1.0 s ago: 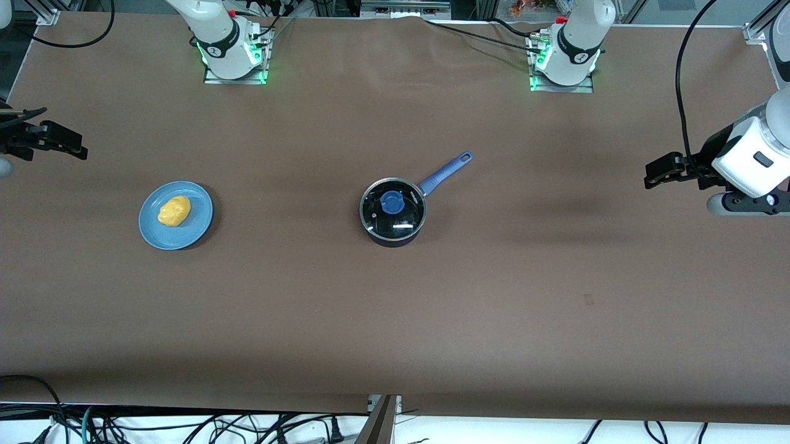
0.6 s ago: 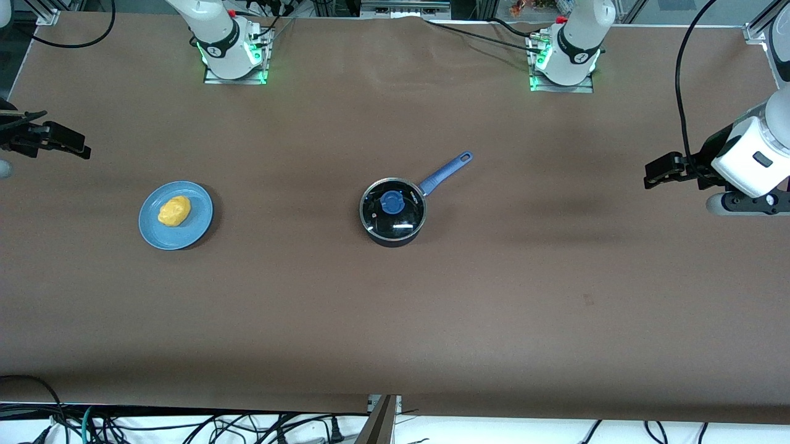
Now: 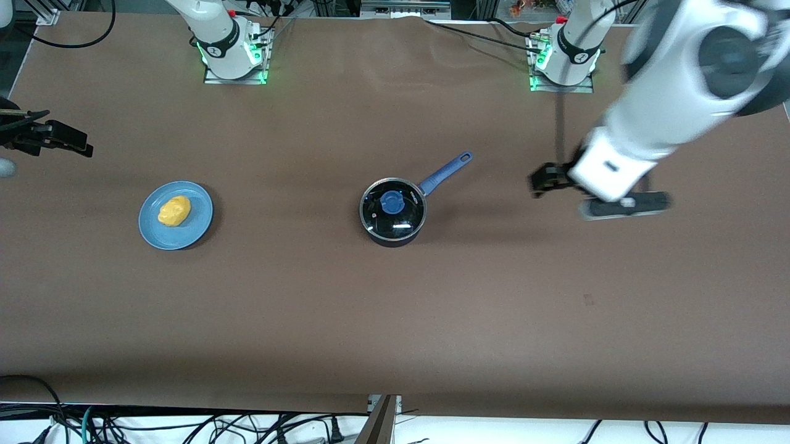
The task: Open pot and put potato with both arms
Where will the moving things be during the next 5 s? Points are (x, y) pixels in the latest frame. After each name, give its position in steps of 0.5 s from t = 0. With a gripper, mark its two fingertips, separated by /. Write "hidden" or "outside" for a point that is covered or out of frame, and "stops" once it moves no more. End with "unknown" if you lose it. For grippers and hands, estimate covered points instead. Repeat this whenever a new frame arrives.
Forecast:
glass lid with blue knob: (393, 208) (393, 208) (393, 208) (393, 208) (393, 208) (393, 208) (393, 208) (393, 208) (404, 217) (461, 234) (570, 253)
yellow potato: (174, 211) (174, 211) (174, 211) (174, 211) (174, 211) (174, 211) (174, 211) (174, 211) (174, 211) (169, 208) (159, 200)
robot's left gripper: (537, 193)/(582, 189) (415, 200)/(455, 198) (377, 197)/(413, 196) (375, 200)/(409, 199) (377, 203)/(407, 202) (380, 205)/(403, 205) (380, 206)/(404, 205) (381, 207)/(403, 206) (380, 209)/(403, 208) (465, 243)/(490, 246) (601, 260)/(623, 268)
robot's right gripper: (40, 151)/(89, 152) (42, 150)/(90, 151) (42, 149)/(90, 150) (43, 147)/(91, 149) (44, 147)/(91, 148) (55, 152)/(101, 153) (92, 177)/(133, 184) (125, 211)/(157, 224) (152, 211)/(179, 224) (160, 208)/(182, 219) (153, 207)/(172, 217)

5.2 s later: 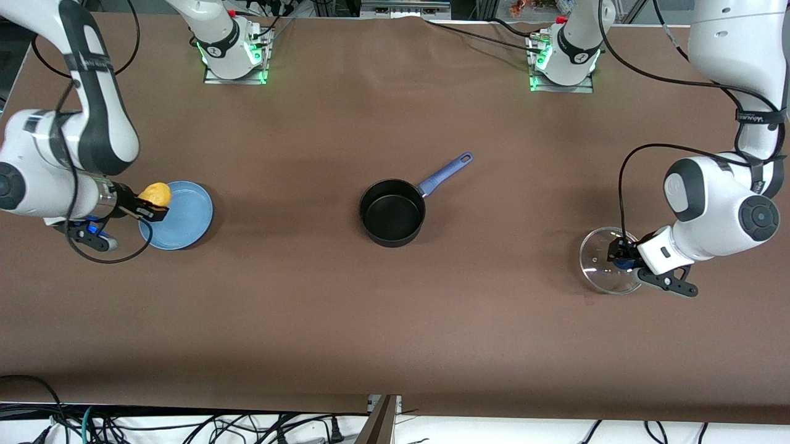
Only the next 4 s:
yellow potato: (154, 197) (219, 196) (328, 198) (372, 203) (396, 209) (405, 219) (397, 215) stops
robot's left gripper: (610, 259)/(631, 266) (603, 262)/(624, 268) (613, 249)/(647, 260) (648, 210)/(689, 217) (677, 181)/(724, 188) (656, 176)/(706, 180) stops
robot's right gripper: (144, 201)/(164, 211) (204, 197)/(222, 213) (314, 196)/(329, 215) (382, 204)/(396, 220) (387, 209)/(401, 225) (370, 208)/(393, 231) (256, 197)/(290, 218) (142, 196)/(185, 203) (65, 185)/(112, 184)

